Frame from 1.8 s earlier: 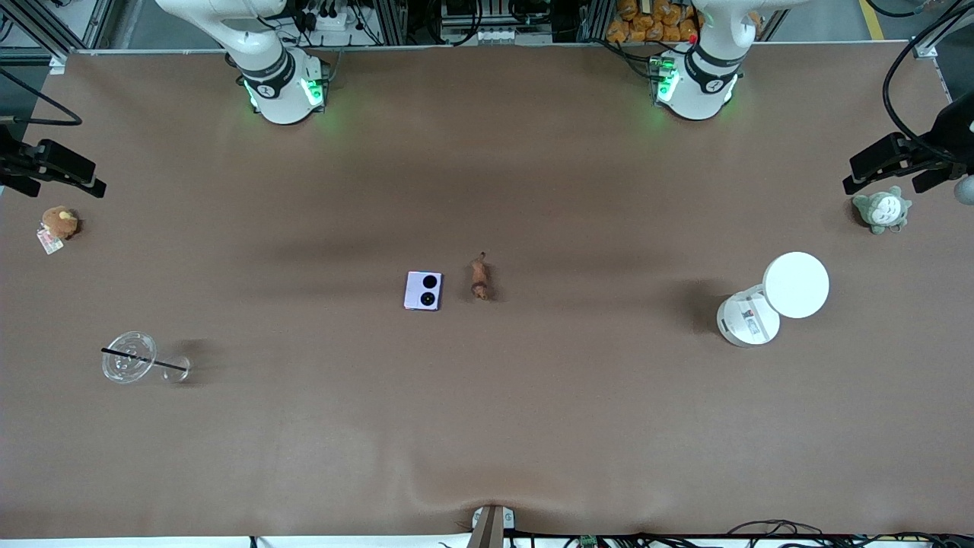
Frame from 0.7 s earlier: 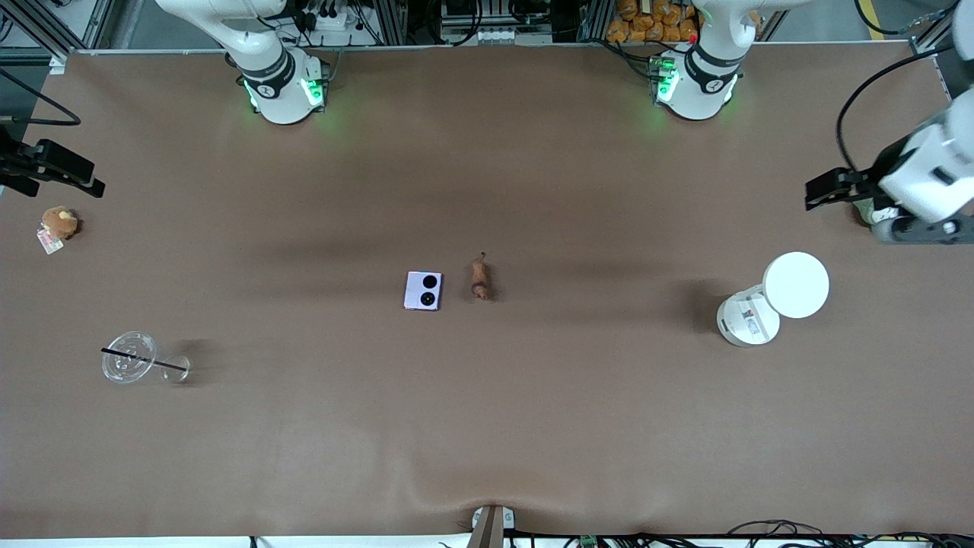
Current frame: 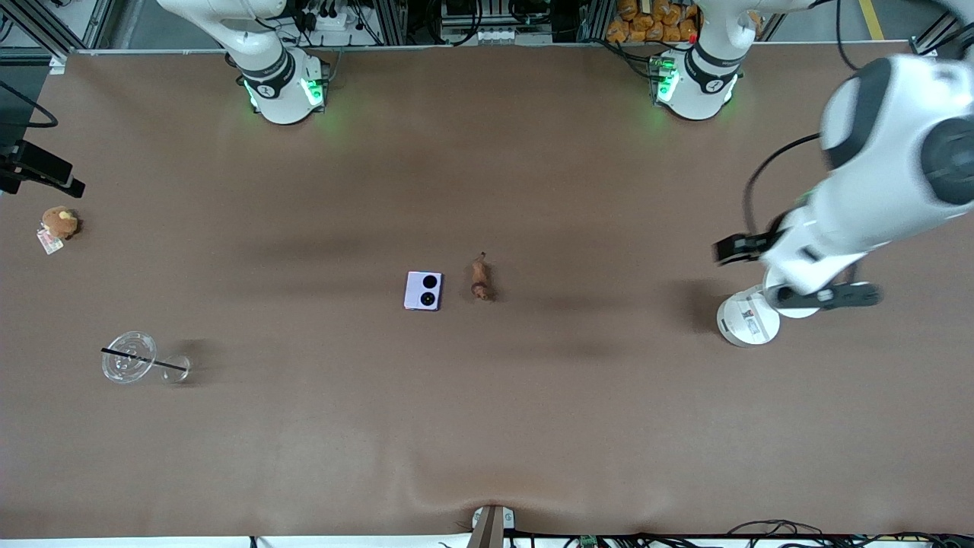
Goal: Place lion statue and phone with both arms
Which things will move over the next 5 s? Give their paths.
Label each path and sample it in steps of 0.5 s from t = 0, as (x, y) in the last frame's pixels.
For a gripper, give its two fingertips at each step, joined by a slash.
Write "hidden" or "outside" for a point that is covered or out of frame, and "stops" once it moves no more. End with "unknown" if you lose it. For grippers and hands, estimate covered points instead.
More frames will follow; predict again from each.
robot's left gripper: (720, 263)/(777, 261) (629, 293)/(682, 287) (535, 304)/(582, 296) (484, 297)/(527, 288) (459, 271)/(499, 264) (464, 278)/(501, 272) (474, 278)/(488, 276) (500, 291)/(515, 288) (559, 312)/(573, 308) (604, 321)/(619, 317) (643, 321)/(658, 318)
robot's right gripper: (22, 189)/(80, 192) (30, 188)/(87, 194) (51, 186)/(106, 198) (85, 186)/(137, 202) (152, 208)/(207, 215) (192, 255)/(244, 248) (265, 289)/(310, 281) (306, 283)/(348, 278) (368, 287)/(409, 288) (394, 291)/(433, 295) (403, 284)/(442, 288)

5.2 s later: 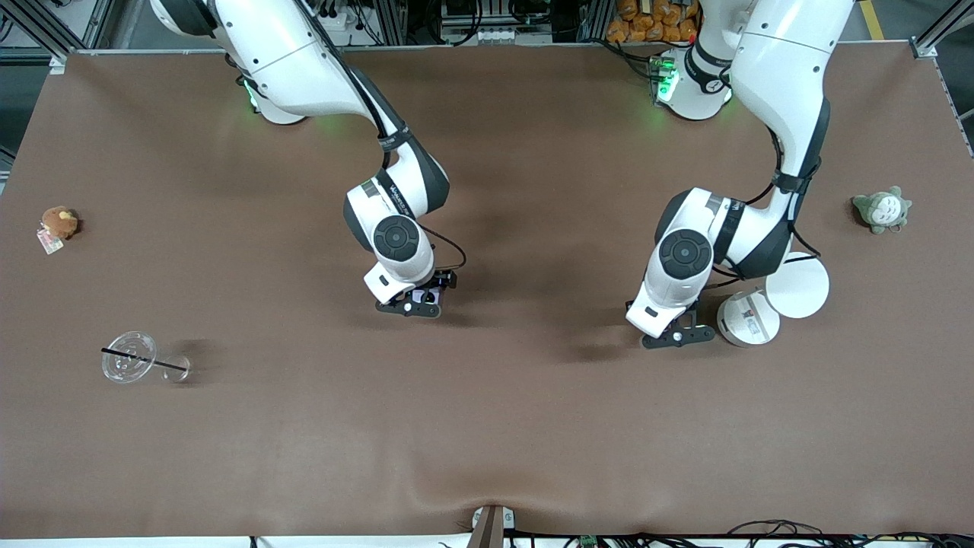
lilac flip phone: (423, 291) (423, 291) (423, 291) (370, 295) (315, 299) (269, 304) (245, 310) (238, 319) (236, 322) stops
robot's left gripper: (650, 318)/(665, 316) (672, 315)/(687, 314) (679, 316)/(694, 315) (677, 318)/(699, 316) (677, 321)/(721, 318) (678, 326)/(729, 321) (730, 307)/(786, 301) (805, 254)/(867, 245) (831, 202)/(891, 194) stops
robot's right gripper: (405, 281)/(444, 285) (404, 283)/(442, 287) (407, 285)/(440, 288) (357, 297)/(391, 305) (291, 293)/(324, 298) (258, 295)/(291, 300) (232, 302)/(265, 307) (226, 313)/(258, 319) (220, 318)/(252, 324) stops

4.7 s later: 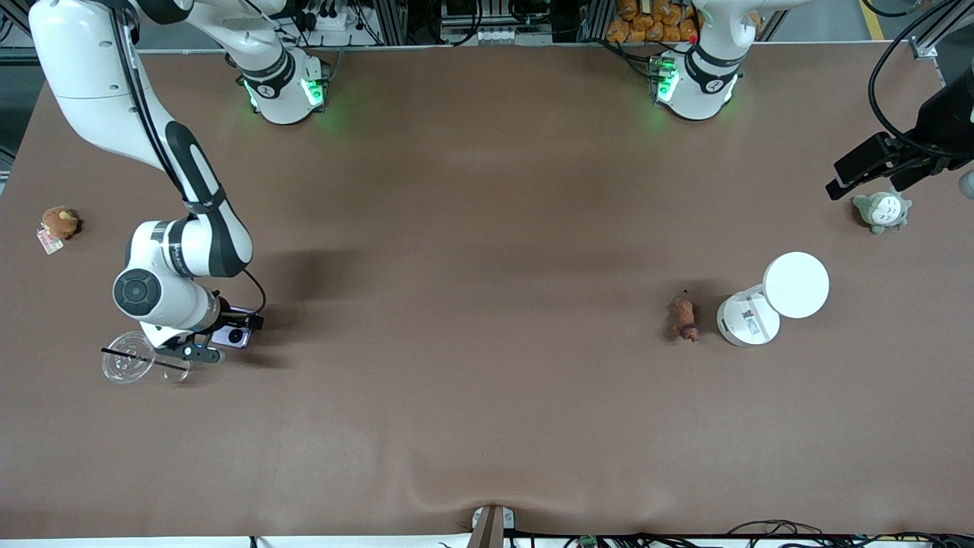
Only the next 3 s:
robot's right gripper: (218, 318)/(257, 325) (212, 316)/(251, 323) (210, 301)/(255, 303) (155, 271)/(205, 272) (62, 200)/(117, 199) (38, 164)/(98, 161) (38, 176)/(97, 176)

